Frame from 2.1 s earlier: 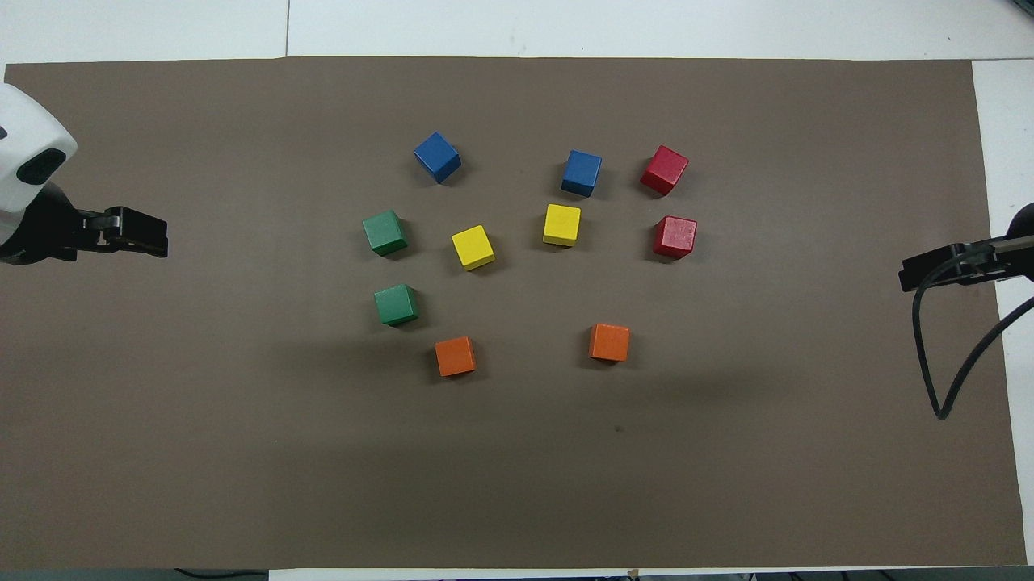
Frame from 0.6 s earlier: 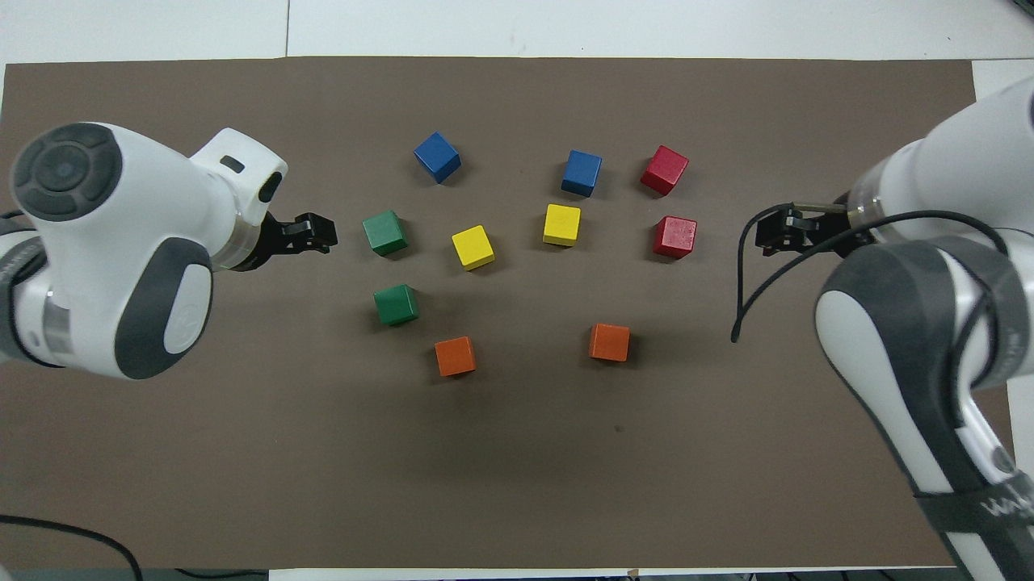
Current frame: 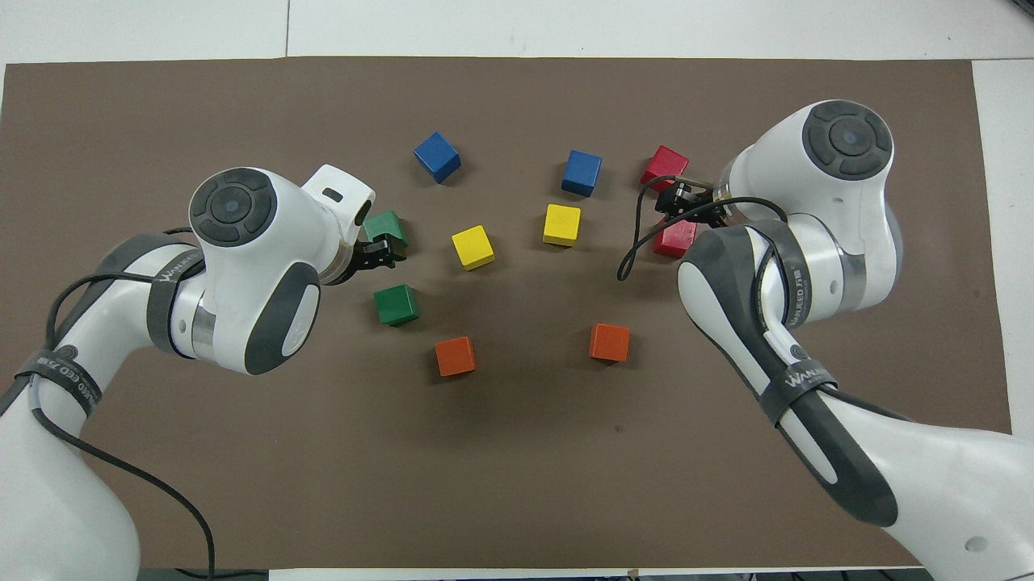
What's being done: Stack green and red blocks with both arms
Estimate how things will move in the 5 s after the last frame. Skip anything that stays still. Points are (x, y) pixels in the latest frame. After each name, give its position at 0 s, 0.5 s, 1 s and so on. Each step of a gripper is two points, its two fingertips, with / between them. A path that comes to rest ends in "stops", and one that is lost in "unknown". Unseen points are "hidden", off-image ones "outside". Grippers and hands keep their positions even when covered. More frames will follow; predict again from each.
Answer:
green block: (396, 305) (396, 305) (355, 300) (260, 290) (200, 283) (212, 279) (212, 279) (212, 279) (212, 279) hidden (212, 279)
green block: (385, 232) (385, 232) (385, 232) (385, 232) (385, 232) (385, 232) (385, 232) (385, 232) (385, 232) (383, 237) (305, 230)
red block: (675, 237) (675, 237) (675, 237) (675, 237) (723, 239) (845, 246) (844, 253) (835, 253) stops
robot's left gripper: (387, 259)/(329, 274) (411, 272)/(357, 290) (400, 294)/(369, 305) (238, 261)/(202, 270) (230, 265)/(197, 266) (236, 265)/(194, 264) (280, 207)/(221, 214) (384, 201)/(329, 216) (397, 203)/(344, 224) (406, 224)/(365, 243) (339, 224)/(306, 235)
robot's right gripper: (730, 236)/(672, 216) (712, 233)/(657, 212) (708, 238)/(654, 221) (691, 238)/(658, 228) (714, 233)/(681, 227) (881, 241)/(845, 242) (856, 250)/(823, 252) (858, 248)/(817, 250) (903, 204)/(837, 207) (775, 180)/(712, 166) (704, 159)/(649, 136)

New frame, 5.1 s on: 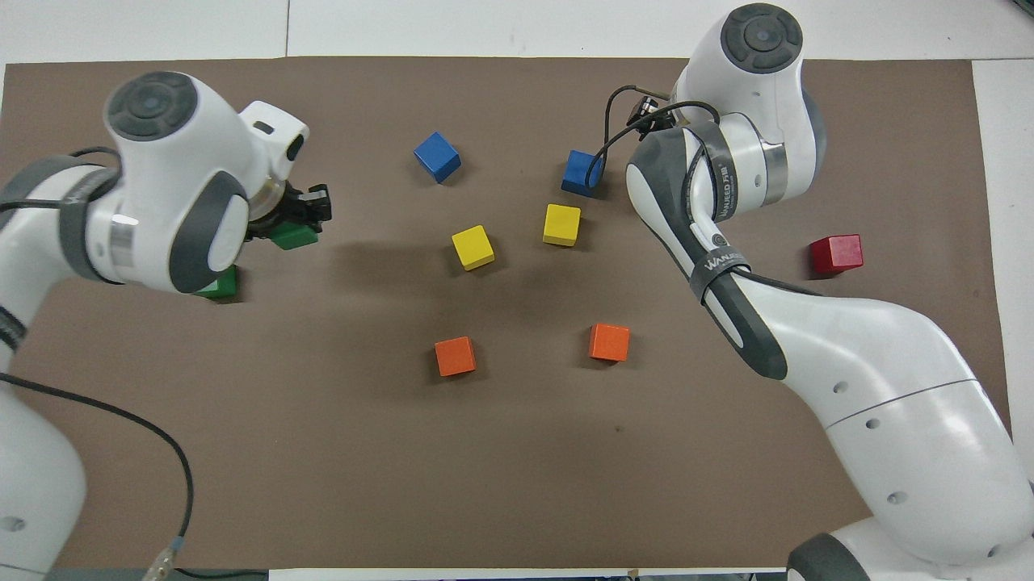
green block: (292, 229) (153, 252) (173, 255) (183, 260) (189, 265) stops
red block: hidden hidden hidden hidden (843, 215) (845, 237) stops
robot's left gripper: (311, 224)/(276, 234) (177, 255)/(141, 252) (199, 258)/(166, 256) (217, 258)/(183, 261) (214, 263)/(180, 266) (213, 265)/(179, 266) (216, 269)/(182, 270) (215, 269)/(182, 270) (216, 270)/(182, 271) (222, 267)/(163, 269) (196, 256)/(131, 258)
robot's right gripper: (699, 159)/(646, 136) (690, 161)/(639, 138) (675, 169)/(647, 156) (715, 162)/(681, 154) (854, 205)/(817, 201) (853, 226)/(818, 222) (851, 228)/(817, 225) (852, 227)/(818, 224) (854, 228)/(820, 226) (868, 240)/(810, 235) (908, 221)/(843, 218)

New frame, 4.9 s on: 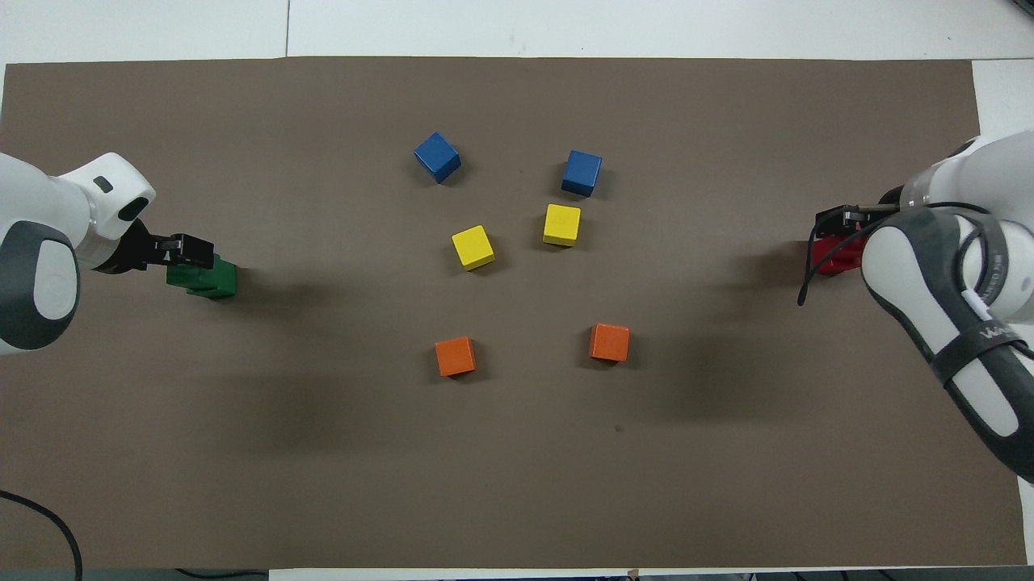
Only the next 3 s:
robot's left gripper: (204, 258)/(141, 260) (165, 245)/(92, 248) (161, 258)/(82, 262) (169, 261)/(91, 266) (160, 263)/(77, 269) (179, 259)/(94, 265) (172, 257)/(88, 263)
robot's right gripper: (883, 234)/(823, 230) (951, 234)/(874, 235) (956, 268)/(875, 273) (969, 271)/(885, 278) (993, 266)/(904, 272) stops

